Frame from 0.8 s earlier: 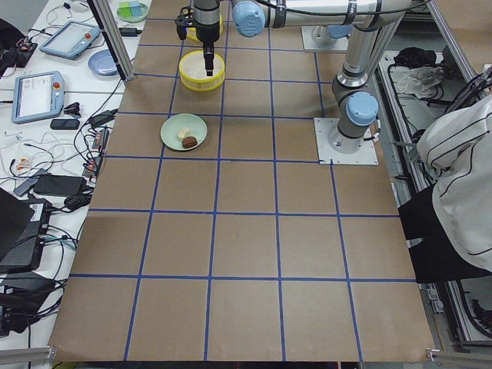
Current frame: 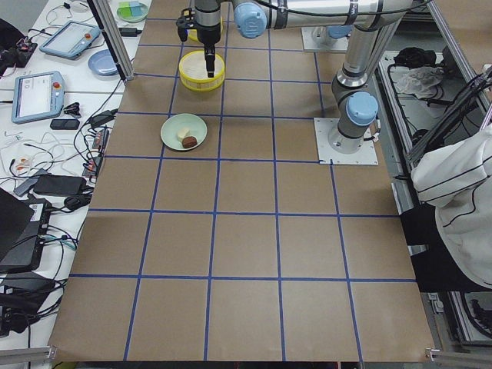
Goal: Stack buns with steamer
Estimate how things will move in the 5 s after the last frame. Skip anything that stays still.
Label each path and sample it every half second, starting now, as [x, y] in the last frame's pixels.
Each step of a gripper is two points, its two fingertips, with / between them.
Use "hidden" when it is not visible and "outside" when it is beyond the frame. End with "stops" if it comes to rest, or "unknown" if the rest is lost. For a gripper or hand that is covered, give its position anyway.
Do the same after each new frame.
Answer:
white bun: [183, 133] [183, 133] [183, 133] [183, 133] [183, 132] [174, 111] [176, 96] [184, 85] [191, 75] [192, 73] hidden
left gripper: [211, 78]/[211, 75] [193, 107]/[194, 103] [181, 129]/[182, 124] [181, 134]/[182, 128] [180, 138]/[181, 132] [174, 114]/[176, 108] [179, 97]/[180, 92] [190, 84]/[189, 79] [200, 71]/[199, 66] [194, 74]/[194, 70] [188, 90]/[190, 86]
right gripper: outside outside outside outside [207, 8]/[207, 4] [206, 13]/[206, 9] [205, 13]/[205, 9] [204, 10]/[204, 7] [204, 7]/[204, 4] [202, 12]/[202, 9] [202, 21]/[202, 17]

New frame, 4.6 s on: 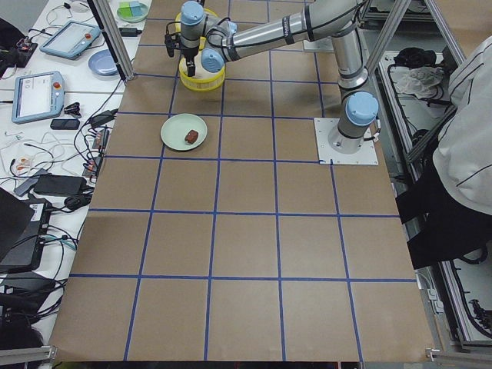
brown bun: [191, 136] [191, 136] [191, 136] [191, 136] [189, 133] [187, 123] [182, 91] [185, 78] [188, 64] [189, 58] [188, 57]
yellow steamer tier: [197, 25] [198, 35] [198, 45] [199, 55] [200, 57] stops
left gripper: [191, 76]/[191, 72] [187, 96]/[189, 92] [184, 117]/[186, 111] [180, 137]/[184, 131] [180, 136]/[185, 131] [179, 127]/[184, 122] [178, 97]/[181, 92] [187, 83]/[188, 78] [197, 68]/[195, 63] [200, 66]/[198, 62] [200, 74]/[199, 70]
right gripper: [201, 14]/[201, 11] [203, 24]/[202, 20] [204, 34]/[203, 30] [206, 44]/[204, 39] [207, 45]/[205, 40] [209, 40]/[208, 35] [216, 16]/[217, 12] outside outside outside outside

